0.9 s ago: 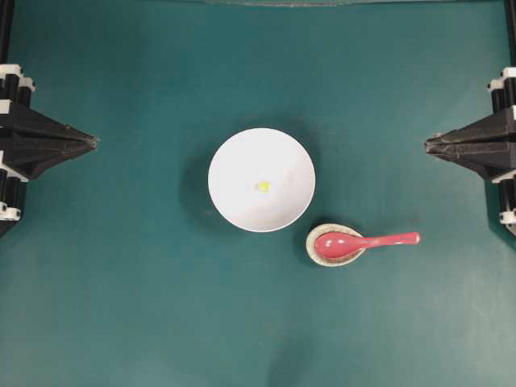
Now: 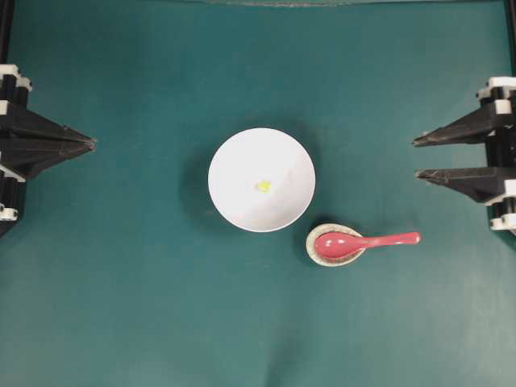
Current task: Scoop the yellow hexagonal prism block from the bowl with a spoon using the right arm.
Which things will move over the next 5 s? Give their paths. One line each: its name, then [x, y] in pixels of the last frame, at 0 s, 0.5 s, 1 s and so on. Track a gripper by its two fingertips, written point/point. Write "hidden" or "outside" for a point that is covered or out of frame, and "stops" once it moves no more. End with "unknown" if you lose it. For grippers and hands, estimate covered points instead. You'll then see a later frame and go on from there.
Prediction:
red soup spoon: [363, 244] [363, 244] [363, 244] [363, 244] [363, 244] [363, 244] [363, 244] [360, 245] [358, 238] [345, 210] [318, 186]
robot's left gripper: [86, 131]/[85, 140] [84, 131]/[83, 139] [85, 131]/[84, 140] [86, 132]/[86, 141] [88, 133]/[87, 141] [91, 134]/[90, 142] [91, 134]/[91, 142] [91, 134]/[91, 142] [91, 134]/[91, 142] [95, 135]/[95, 144] [96, 124]/[96, 132]
robot's right gripper: [426, 189]/[421, 130] [395, 217]/[388, 165] [390, 240]/[383, 194] [384, 256]/[379, 213] [382, 259]/[378, 217] [381, 260]/[378, 218] [381, 260]/[377, 218] [379, 255]/[377, 227] [379, 258]/[376, 229] [365, 223]/[365, 194] [336, 189]/[339, 161]

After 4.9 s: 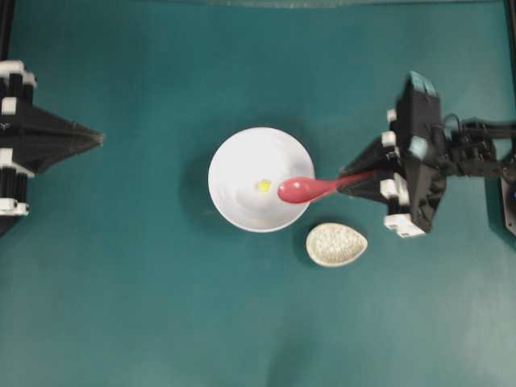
red soup spoon: [322, 187] [307, 184] [300, 182] [292, 181] [279, 178] [267, 174] [263, 169] [270, 149] [285, 145] stops
yellow hexagonal block: [264, 186] [264, 186] [264, 186] [258, 185] [248, 180] [238, 176] [235, 169] [238, 147] [248, 143] stops
robot's right gripper: [343, 197]/[344, 168] [322, 187]/[326, 160] [316, 188]/[319, 162] [306, 187]/[309, 161] [287, 182]/[291, 157] [276, 178]/[281, 153] [279, 177]/[284, 150] [289, 162]/[296, 135] [305, 159]/[310, 130] stops

